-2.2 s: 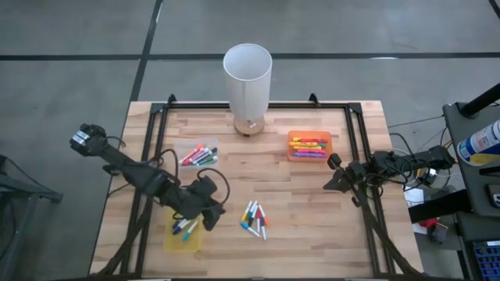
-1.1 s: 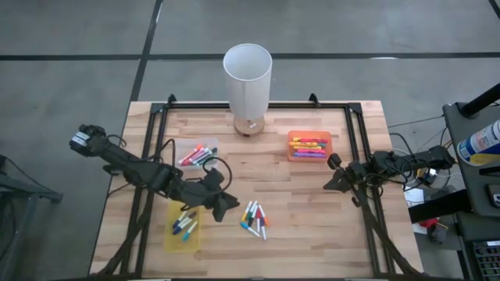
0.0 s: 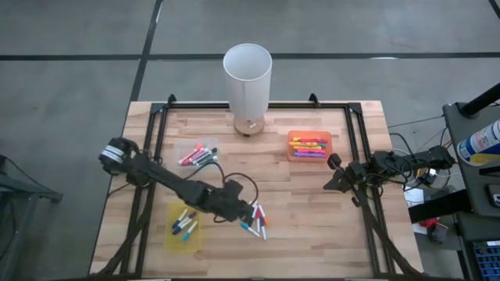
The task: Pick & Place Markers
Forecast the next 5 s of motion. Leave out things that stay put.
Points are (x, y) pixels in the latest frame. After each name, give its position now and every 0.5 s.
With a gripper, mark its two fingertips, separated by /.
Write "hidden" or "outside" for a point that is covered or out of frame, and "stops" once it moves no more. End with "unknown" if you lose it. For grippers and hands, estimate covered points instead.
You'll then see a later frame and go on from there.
yellow-capped marker: (247, 211) (247, 211) (247, 211) (247, 211) hidden hidden hidden (190, 227) stops
robot's left gripper: (247, 205)/(251, 207) (244, 211)/(248, 213) (244, 209)/(248, 211) (243, 209)/(248, 212) (243, 209)/(244, 210) (226, 211)/(227, 212) (182, 220)/(184, 221) (182, 217)/(187, 219) (205, 207)/(211, 209) (255, 160)/(259, 160) (262, 148)/(266, 147)

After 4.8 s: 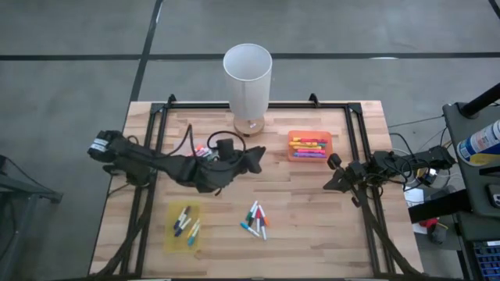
robot's left gripper: (260, 147)/(264, 147) (272, 150)/(275, 149) (279, 152)/(282, 150) (281, 149)/(284, 147) (281, 149)/(284, 147) (289, 175)/(293, 176) (263, 210)/(267, 215) (259, 213)/(264, 217) (254, 215)/(257, 221) (248, 231)/(248, 239) (246, 224)/(246, 231)

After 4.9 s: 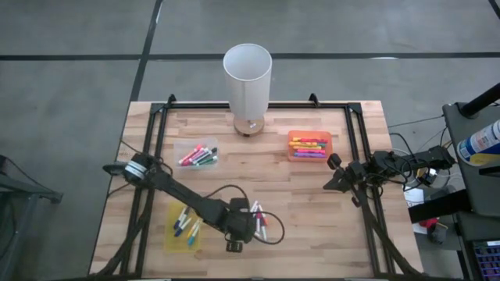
light blue-capped marker: (250, 229) (250, 228) (249, 226) (228, 223) (199, 222) (196, 226) (196, 226) (196, 225) (194, 224) stops
red-capped marker: (258, 221) (259, 215) (259, 209) stops
robot's left gripper: (246, 225)/(246, 232) (243, 228)/(242, 234) (241, 229)/(242, 230) (216, 224)/(217, 225) (192, 227)/(192, 228) (189, 230)/(189, 231) (190, 231)/(190, 232) (190, 231)/(190, 232) (188, 230)/(188, 232) (183, 229)/(184, 230) (184, 225)/(187, 227)

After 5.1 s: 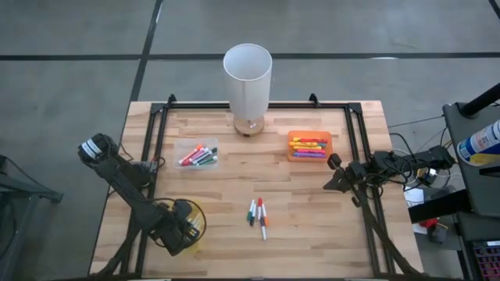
robot's left gripper: (184, 224)/(187, 227) (188, 229)/(193, 232) (209, 215)/(213, 219) (218, 213)/(222, 216) (223, 216)/(226, 218) (227, 219)/(231, 222) (239, 211)/(243, 214) (246, 191)/(251, 194) (251, 199)/(256, 200) (251, 211)/(257, 212) (247, 209)/(253, 211)

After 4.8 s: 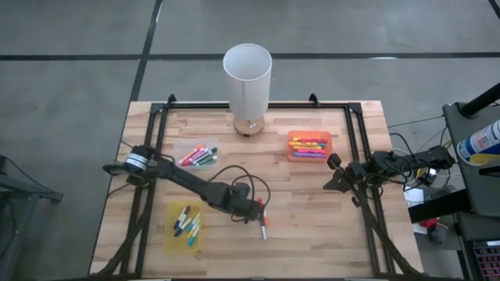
black-capped marker: (252, 215) (252, 215) (252, 217) hidden hidden (221, 238) (222, 243) (222, 249) stops
green-capped marker: hidden hidden hidden (250, 210) hidden (241, 200) stops
robot's left gripper: (247, 210)/(253, 211) (250, 210)/(255, 212) (249, 213)/(254, 215) (245, 213)/(249, 216) (245, 215)/(245, 216) (212, 215)/(212, 215) (204, 234)/(204, 234) (219, 240)/(219, 243) (221, 238)/(220, 244) (218, 242)/(214, 246) (221, 245)/(216, 248)

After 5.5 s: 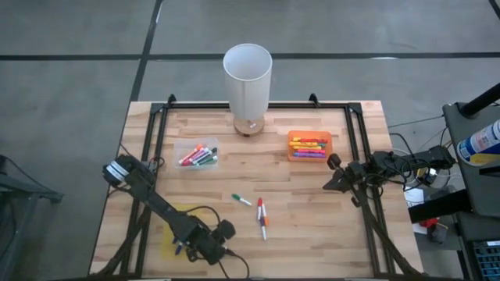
black-capped marker: (223, 249) (224, 248) (223, 249) (223, 250) hidden hidden hidden (183, 233) (180, 236) (177, 241) (177, 241)
robot's left gripper: (222, 244)/(217, 247) (221, 247)/(217, 251) (225, 248)/(221, 253) (227, 246)/(223, 251) (227, 247)/(226, 248) (230, 242)/(229, 243) (206, 218)/(206, 219) (185, 217)/(186, 218) (180, 222)/(183, 223) (173, 230)/(179, 233) (192, 232)/(197, 236)

